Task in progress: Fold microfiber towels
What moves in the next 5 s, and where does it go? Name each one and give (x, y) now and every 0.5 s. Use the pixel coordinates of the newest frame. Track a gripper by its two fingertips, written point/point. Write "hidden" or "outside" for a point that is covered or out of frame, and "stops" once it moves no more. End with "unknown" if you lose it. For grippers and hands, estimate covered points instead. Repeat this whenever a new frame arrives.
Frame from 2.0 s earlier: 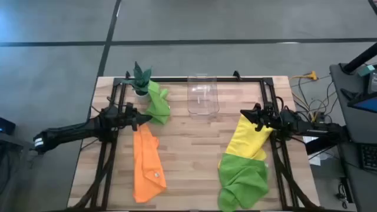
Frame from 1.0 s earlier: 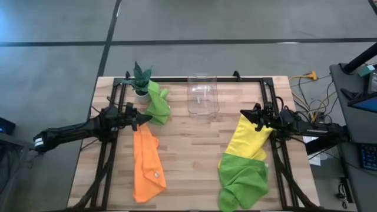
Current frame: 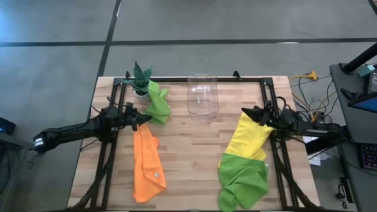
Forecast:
robot's left gripper: (154, 119)/(154, 119) (154, 118)/(154, 118) (130, 94)/(130, 94) (112, 82)/(112, 82) (147, 93)/(147, 93) (149, 112)/(149, 112) (144, 110)/(144, 110) (163, 84)/(163, 84) (158, 88)/(158, 88) (158, 83)/(159, 89) (159, 81)/(162, 87)
robot's right gripper: (241, 108)/(241, 108) (241, 114)/(241, 114) (259, 90)/(259, 90) (264, 79)/(264, 79) (241, 81)/(241, 81) (237, 89)/(237, 89) (229, 91)/(229, 91) (225, 99)/(225, 99) stops

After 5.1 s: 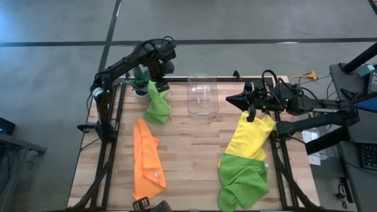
green microfiber towel: (158, 105) (158, 105) (158, 107) (159, 108) (164, 109) (179, 113) (183, 142) (196, 128) (188, 164) (183, 172) (183, 172)
robot's left gripper: (158, 82)/(161, 88) (152, 87)/(155, 93) (151, 96)/(154, 102) (152, 102)/(152, 102) (161, 99)/(161, 99) (176, 104)/(176, 104) (183, 126)/(183, 126) (190, 138)/(190, 138) (186, 157)/(186, 158) (180, 143)/(180, 147) (170, 114)/(170, 117)
robot's right gripper: (225, 99)/(225, 99) (225, 99)/(225, 99) (223, 100)/(223, 100) (223, 100)/(223, 100) (223, 100)/(223, 100) (223, 100)/(223, 100) (223, 100)/(223, 100) (223, 102)/(223, 102) (220, 104)/(220, 104) (218, 112)/(218, 112) (222, 114)/(222, 114)

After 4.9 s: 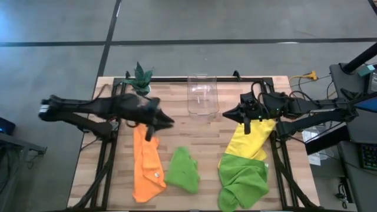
robot's left gripper: (175, 122)/(174, 125) (150, 101)/(150, 103) (145, 105)/(145, 106) (133, 94)/(131, 96) (138, 73)/(138, 76) (159, 70)/(158, 73) (158, 70)/(158, 72) (160, 71)/(159, 74) (160, 72)/(159, 74) (186, 139)/(185, 143) (174, 175)/(174, 178)
robot's right gripper: (222, 115)/(222, 115) (234, 101)/(234, 100) (250, 98)/(250, 98) (247, 102)/(247, 102) (247, 102)/(247, 102) (247, 102)/(247, 102) (247, 102)/(247, 102) (247, 102)/(247, 102) (247, 102)/(247, 102) (254, 94)/(254, 94) (254, 97)/(254, 97)

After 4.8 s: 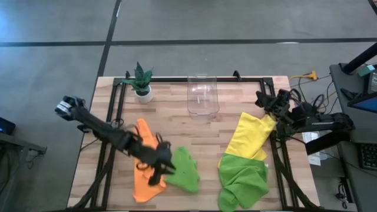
green microfiber towel: (183, 172) (183, 172) (183, 172) (183, 172) (183, 172) (184, 168) (186, 155) (188, 142) (189, 138) (187, 148) (185, 151)
robot's left gripper: (176, 170)/(175, 174) (179, 164)/(179, 168) (178, 146)/(177, 149) (180, 149)/(179, 152) (174, 153)/(174, 154) (180, 149)/(180, 149) (190, 134)/(190, 134) (185, 110)/(185, 110) (186, 158)/(186, 158) (183, 152)/(182, 157) (157, 155)/(157, 160)
robot's right gripper: (256, 92)/(256, 92) (245, 113)/(245, 113) (249, 114)/(249, 114) (250, 115)/(250, 115) (250, 116)/(250, 116) (245, 119)/(245, 119) (239, 128)/(238, 126) (234, 119)/(230, 114) (224, 134)/(222, 130) (211, 151)/(210, 147) (189, 162)/(188, 156)

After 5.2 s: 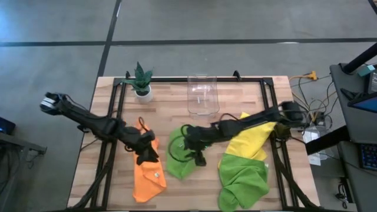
green microfiber towel: (185, 151) (185, 151) (185, 151) (185, 152) (187, 153) (190, 156) (196, 161) stops
robot's left gripper: (159, 157)/(159, 161) (153, 157)/(152, 160) (151, 158)/(151, 162) (152, 158)/(152, 162) (155, 155)/(155, 159) (158, 149)/(158, 153) (165, 150)/(166, 153) (182, 160)/(184, 164) (185, 149)/(185, 152) (181, 142)/(181, 144) (184, 150)/(184, 151)
robot's right gripper: (184, 156)/(182, 150) (178, 150)/(177, 146) (181, 145)/(180, 141) (183, 141)/(183, 141) (193, 144)/(193, 144) (216, 177)/(216, 177) (221, 188)/(220, 184) (216, 182)/(214, 173) (217, 174)/(218, 167) (221, 171)/(222, 164) (222, 159)/(224, 152)

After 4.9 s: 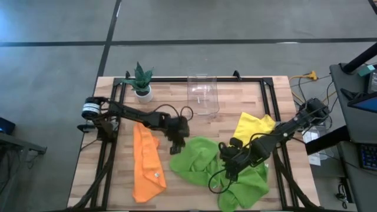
green microfiber towel: (196, 161) (197, 160) (190, 140) stops
orange microfiber towel: (148, 164) (148, 164) (148, 164) (148, 164) (148, 164) (148, 165) (181, 151) (226, 132) (227, 138) (220, 148) (220, 148)
robot's left gripper: (184, 145)/(184, 147) (181, 147)/(181, 148) (181, 123)/(181, 125) (157, 138)/(157, 140) (143, 148)/(143, 154) (141, 141)/(144, 152) (161, 150)/(162, 151) (231, 119)/(231, 119) (235, 121)/(233, 129) (214, 143)/(211, 145) (184, 143)/(182, 150)
robot's right gripper: (222, 164)/(224, 157) (227, 146)/(230, 139) (220, 150)/(223, 144) (205, 156)/(208, 151) (202, 155)/(205, 148) (215, 148)/(217, 141) (233, 137)/(235, 130) (246, 138)/(246, 132) (247, 143)/(246, 137) (239, 172)/(238, 165) (239, 175)/(239, 168)

